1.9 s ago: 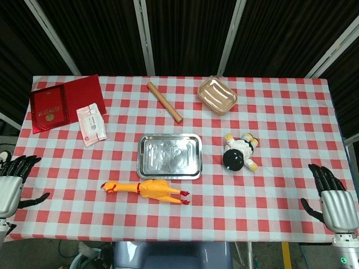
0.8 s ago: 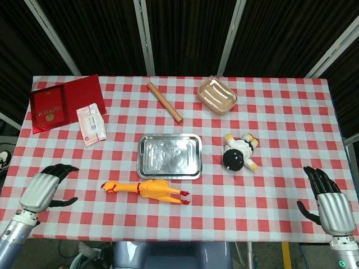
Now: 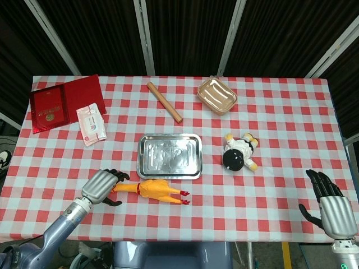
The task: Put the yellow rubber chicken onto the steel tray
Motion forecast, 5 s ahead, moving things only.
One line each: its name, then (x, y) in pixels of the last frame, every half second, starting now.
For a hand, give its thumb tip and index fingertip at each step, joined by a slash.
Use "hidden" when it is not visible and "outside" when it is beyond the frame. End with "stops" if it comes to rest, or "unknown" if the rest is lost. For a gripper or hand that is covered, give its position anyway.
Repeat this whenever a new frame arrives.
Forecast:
yellow rubber chicken: (148, 191) (148, 192) (147, 198) (146, 199) (150, 194) (155, 186) (164, 170) (180, 168) (195, 166) (199, 170) (200, 170)
left robot hand: (122, 202)/(130, 179) (130, 203)/(137, 182) (133, 204)/(142, 184) (135, 202)/(144, 187) (139, 200)/(146, 186) (143, 191)/(149, 179) (152, 177)/(158, 163) (168, 172)/(176, 158) (183, 173)/(190, 157) (187, 176)/(194, 161) (188, 175)/(195, 161)
right robot hand: (300, 205)/(306, 170) (303, 205)/(310, 171) (305, 206)/(313, 171) (309, 206)/(319, 172) (309, 205)/(320, 171) (289, 209)/(295, 171) (254, 212)/(251, 169) (231, 203)/(227, 157) (217, 191)/(213, 149) (212, 183)/(208, 145) (211, 180)/(207, 160)

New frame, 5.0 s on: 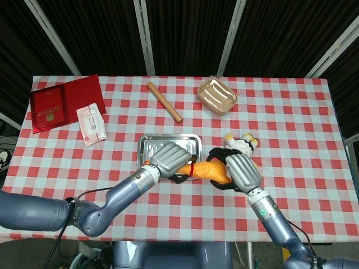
yellow rubber chicken: (200, 170) (199, 170) (199, 168) (200, 167) (200, 168) (200, 169) (201, 167) (200, 167) (200, 168) (200, 170) (193, 168)
left robot hand: (188, 175)/(195, 161) (188, 175)/(194, 161) (188, 173)/(194, 159) (190, 172)/(195, 157) (189, 174)/(194, 160) (189, 174)/(194, 160) (190, 172)/(195, 158) (190, 173)/(194, 160) (189, 173)/(194, 160) (189, 175)/(194, 162) (183, 171)/(187, 159)
right robot hand: (211, 180)/(207, 160) (210, 178)/(206, 160) (210, 181)/(205, 156) (211, 185)/(204, 154) (210, 177)/(204, 159) (210, 176)/(204, 160) (212, 182)/(204, 149) (213, 177)/(206, 154) (212, 174)/(206, 157) (215, 179)/(210, 156) (227, 183)/(223, 139)

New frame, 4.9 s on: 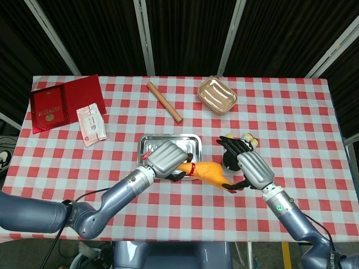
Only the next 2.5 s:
yellow rubber chicken: (195, 170) (184, 161) (173, 151) (167, 150) (166, 155) (165, 159)
left robot hand: (186, 173)/(190, 161) (173, 164)/(176, 153) (162, 156)/(164, 145) (156, 156)/(159, 140) (153, 166)/(159, 133) (126, 160)/(127, 123)
right robot hand: (222, 185)/(217, 141) (248, 177)/(249, 131) (263, 171)/(269, 124) (262, 169)/(268, 123) (261, 168)/(268, 122) (279, 164)/(291, 119)

